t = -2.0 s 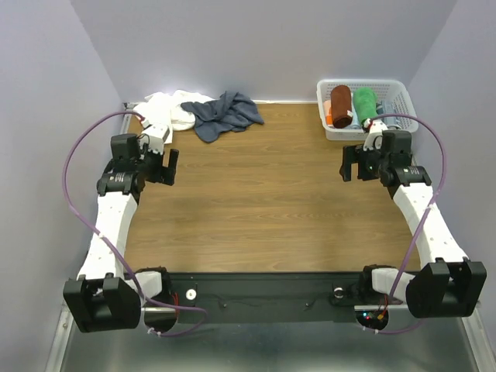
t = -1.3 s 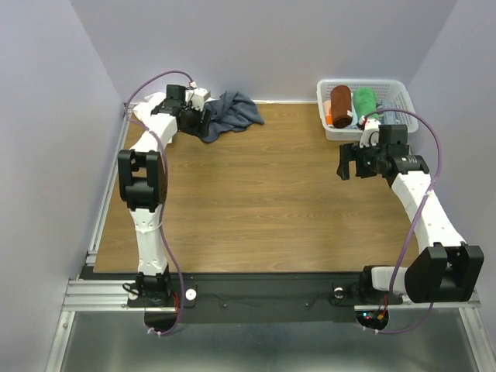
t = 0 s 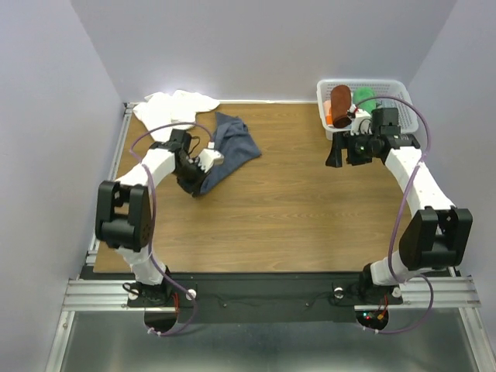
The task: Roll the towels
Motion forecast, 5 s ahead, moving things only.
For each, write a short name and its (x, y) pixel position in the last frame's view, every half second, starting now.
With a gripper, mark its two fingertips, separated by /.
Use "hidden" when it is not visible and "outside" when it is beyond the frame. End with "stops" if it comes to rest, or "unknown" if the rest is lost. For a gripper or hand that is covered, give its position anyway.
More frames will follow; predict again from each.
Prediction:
dark blue towel: (226, 154) (213, 170) (209, 146) (204, 133) (202, 126) (200, 125) (196, 126) (195, 128) (192, 121) (191, 124) (229, 126)
robot's left gripper: (198, 194)/(198, 194) (168, 188)/(168, 188) (191, 105)/(191, 105) (185, 75)/(185, 75) (185, 71)/(185, 71) (178, 65)/(178, 65) (169, 67)/(169, 67) (164, 73)/(164, 73) (168, 65)/(168, 65) (166, 65)/(166, 65) (159, 96)/(159, 96)
robot's right gripper: (326, 163)/(345, 160) (276, 175)/(291, 171) (268, 173)/(283, 170) (231, 188)/(245, 184) (210, 169)/(225, 168) (201, 180)/(214, 178) (229, 183)/(229, 183) (230, 173)/(245, 168) (199, 181)/(218, 177) (213, 172)/(213, 172) (298, 127)/(298, 127)

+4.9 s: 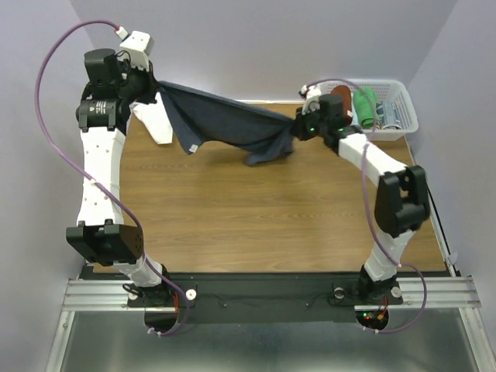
dark blue towel: (225, 123) (247, 139) (248, 105) (238, 178) (234, 191) (234, 192) (235, 192) (247, 194) (255, 197) stops
robot's left gripper: (158, 85)/(158, 85) (172, 108)/(172, 108) (171, 102)/(171, 102) (164, 209)/(165, 210) (156, 181)/(162, 187) (163, 175)/(170, 179) (164, 176)/(170, 179) (165, 182)/(165, 182) (172, 176)/(178, 179) (199, 155)/(205, 158) (192, 153)/(202, 158)
robot's right gripper: (289, 131)/(290, 131) (317, 119)/(318, 119) (327, 111)/(327, 111) (301, 227)/(305, 207) (319, 188)/(326, 185) (311, 172)/(320, 171) (312, 179)/(312, 179) (345, 177)/(345, 177) (355, 230)/(355, 230) (355, 224)/(355, 224) (355, 224)/(355, 224)

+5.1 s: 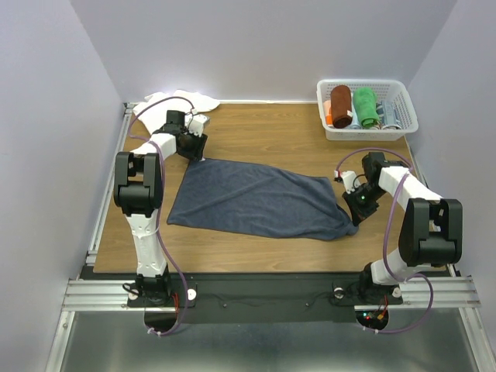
dark blue towel: (256, 199) (255, 202) (254, 201) (254, 201) (249, 205) (239, 212) (241, 210) (248, 205) (254, 201) (256, 197) (257, 195)
robot's left gripper: (192, 154)/(201, 158) (196, 162)/(196, 162) (179, 150)/(192, 155) (186, 163)/(195, 166) (165, 162)/(165, 162) (156, 184)/(156, 184) (158, 183)/(158, 183) (162, 174)/(162, 174) (176, 159)/(176, 159) (172, 151)/(179, 154) (166, 196)/(170, 198)
robot's right gripper: (355, 224)/(355, 224) (355, 225)/(355, 225) (353, 228)/(353, 228) (353, 231)/(353, 231) (353, 235)/(353, 235) (335, 196)/(344, 191) (296, 194)/(308, 187) (327, 178)/(327, 178) (339, 165)/(339, 165) (333, 157)/(350, 149) (341, 215)/(344, 213)

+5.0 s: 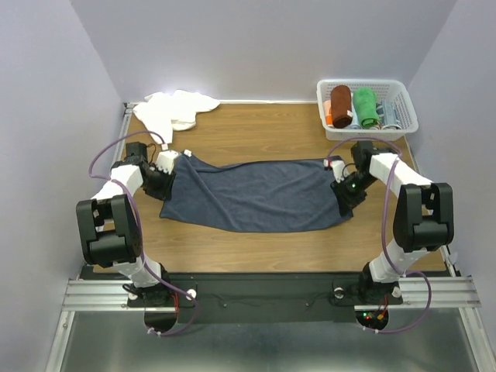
robot's left gripper: (166, 196)/(170, 198) (165, 206)/(169, 208) (166, 213)/(167, 214) (165, 216)/(166, 216) (167, 213)/(168, 214) (154, 221)/(155, 222) (154, 227)/(156, 229) (150, 170)/(158, 175) (151, 148)/(160, 152) (165, 150)/(173, 155) (171, 147)/(180, 152)
robot's right gripper: (341, 216)/(344, 214) (348, 230)/(349, 229) (344, 212)/(347, 209) (347, 229)/(348, 228) (350, 232)/(352, 231) (355, 235)/(356, 234) (352, 239)/(358, 234) (340, 178)/(351, 168) (340, 162)/(348, 157) (338, 163)/(345, 160) (342, 164)/(342, 164)

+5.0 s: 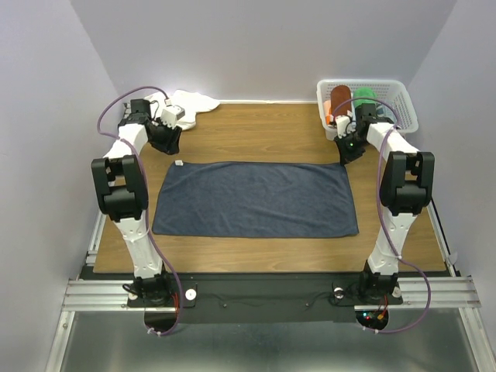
dark blue towel: (255, 200) (255, 200) (255, 200) (255, 200) (255, 200) (255, 200) (257, 196) (251, 188) (251, 199) (251, 204) (251, 205)
robot's left gripper: (171, 146)/(179, 151) (174, 158)/(182, 162) (176, 160)/(182, 164) (172, 154)/(179, 158) (169, 161)/(175, 163) (172, 161)/(172, 161) (174, 158)/(174, 158) (159, 147)/(159, 147) (153, 178)/(153, 178) (154, 211)/(154, 211) (153, 211)/(153, 211)
robot's right gripper: (342, 164)/(342, 164) (342, 164)/(342, 164) (342, 164)/(342, 164) (342, 164)/(342, 164) (342, 164)/(342, 164) (343, 164)/(343, 164) (344, 151)/(344, 151) (347, 154)/(347, 154) (351, 174)/(351, 174) (352, 204)/(352, 204) (351, 209)/(351, 209)

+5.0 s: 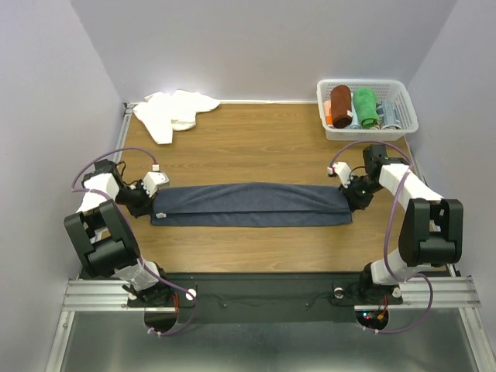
dark blue towel: (251, 205) (250, 208) (249, 208) (249, 208) (249, 208) (249, 208) (247, 200) (249, 194) (249, 194) (253, 193) (256, 192)
robot's left gripper: (152, 211)/(152, 211) (146, 209)/(146, 209) (146, 217)/(147, 218) (137, 192)/(143, 199) (151, 189)/(153, 190) (150, 193)/(155, 195) (152, 184)/(152, 184) (148, 162)/(155, 165) (150, 164)/(158, 167) (153, 172)/(161, 175) (151, 163)/(162, 169)
robot's right gripper: (351, 209)/(351, 209) (353, 203)/(353, 203) (350, 216)/(353, 210) (345, 189)/(348, 185) (342, 194)/(343, 193) (345, 195)/(346, 194) (345, 191)/(348, 189) (342, 173)/(350, 168) (342, 213)/(346, 211) (347, 204)/(356, 199) (349, 190)/(359, 189)

